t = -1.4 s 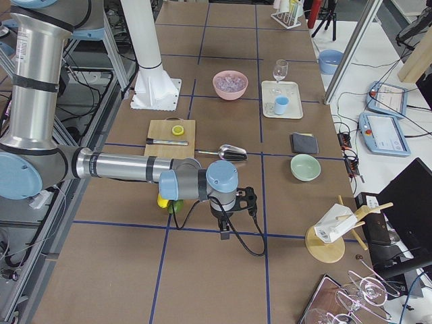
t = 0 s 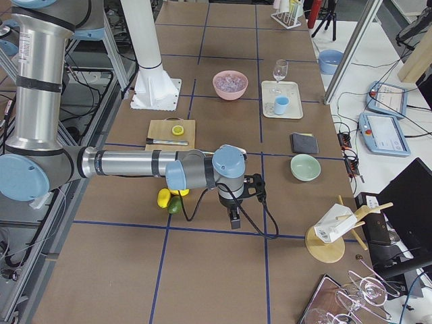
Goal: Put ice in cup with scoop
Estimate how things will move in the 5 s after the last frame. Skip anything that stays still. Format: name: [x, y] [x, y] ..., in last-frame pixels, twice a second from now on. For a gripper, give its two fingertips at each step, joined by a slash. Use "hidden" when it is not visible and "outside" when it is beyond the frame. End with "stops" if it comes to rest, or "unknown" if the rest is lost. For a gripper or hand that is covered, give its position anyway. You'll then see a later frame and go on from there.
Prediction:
robot's left gripper: outside outside outside [263, 12]/[253, 16] [254, 38]/[242, 40] [242, 64]/[229, 65] [234, 83]/[220, 83] [239, 82]/[225, 84] stops
robot's right gripper: [231, 201]/[235, 224] [236, 197]/[242, 219] [237, 193]/[242, 215] [235, 188]/[240, 211] [236, 176]/[242, 198] [236, 167]/[242, 187] [236, 166]/[242, 186] [237, 165]/[242, 185] [236, 162]/[241, 182] [228, 143]/[231, 160] [216, 134]/[215, 149]

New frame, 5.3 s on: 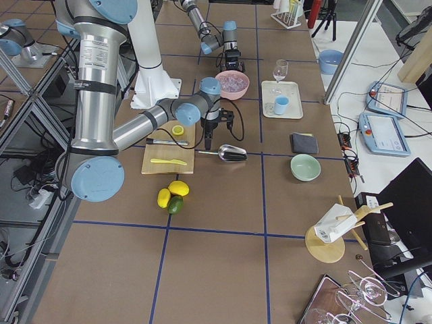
metal scoop: [229, 153] [229, 153] [229, 152] [229, 151] [229, 149] [229, 128] [229, 107] [227, 98] [225, 90] [223, 83] [220, 83]
robot's right gripper: [209, 135]/[208, 149] [208, 143]/[207, 155] [208, 148]/[208, 157] [207, 151]/[207, 156] [208, 148]/[207, 151] [207, 134]/[207, 137] [209, 111]/[211, 113] [208, 98]/[210, 100] [209, 91]/[211, 93] [208, 86]/[210, 87] [208, 81]/[210, 82]

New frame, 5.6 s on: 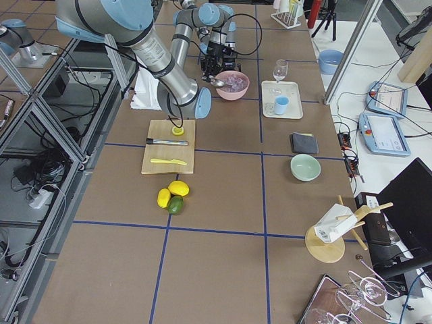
metal scoop: [217, 82] [220, 83] [224, 84] [228, 86] [229, 86] [231, 84] [233, 79] [236, 75] [247, 82] [260, 91] [273, 101]
robot's right gripper: [205, 81]/[207, 83] [206, 82]/[209, 83] [210, 85]/[213, 86] [213, 91]/[216, 92] [213, 97]/[216, 98] [212, 98]/[214, 99] [213, 94]/[216, 95] [217, 87]/[220, 89] [230, 85]/[233, 87] [250, 95]/[252, 96] [257, 104]/[260, 105]

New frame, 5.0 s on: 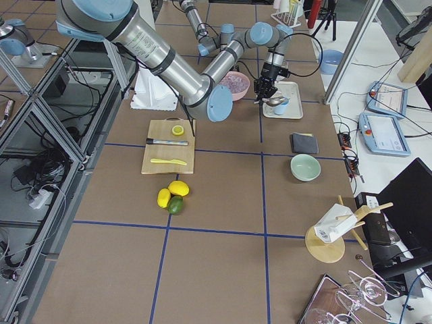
metal scoop: [274, 101] [273, 98] [272, 95] [271, 92] [272, 91] [273, 92] [275, 93] [262, 105] [247, 125] [237, 140] [230, 147]
robot's right gripper: [257, 104]/[260, 105] [259, 99]/[262, 101] [257, 93]/[261, 95] [257, 92]/[261, 93] [257, 92]/[261, 93] [259, 90]/[263, 91] [259, 89]/[261, 91] [237, 105]/[239, 108] [222, 125]/[222, 128] [212, 142]/[212, 145] [204, 149]/[204, 152]

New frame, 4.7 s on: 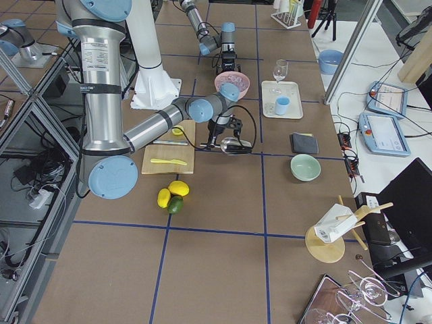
metal scoop: [232, 146] [229, 148] [225, 150] stops
robot's left gripper: [236, 83]/[222, 83] [236, 83]/[222, 83] [236, 83]/[222, 83] [236, 83]/[222, 83] [235, 83]/[222, 83] [235, 83]/[222, 83] [236, 82]/[222, 83] [239, 80]/[225, 81] [249, 72]/[235, 74] [267, 44]/[255, 48] [277, 13]/[268, 20]
robot's right gripper: [208, 146]/[208, 149] [203, 149]/[202, 152] [200, 150]/[200, 153] [200, 150]/[200, 153] [200, 150]/[200, 153] [205, 140]/[204, 152] [222, 131]/[223, 145] [236, 146]/[241, 161] [224, 186]/[230, 207] [213, 200]/[217, 223] [212, 201]/[217, 224]

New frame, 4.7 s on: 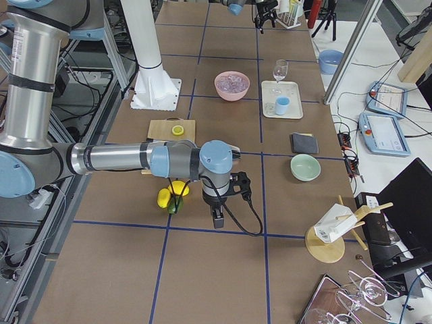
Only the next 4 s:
robot's left gripper: [273, 29]/[263, 34] [275, 2]/[268, 9] outside/[255, 0] outside stops

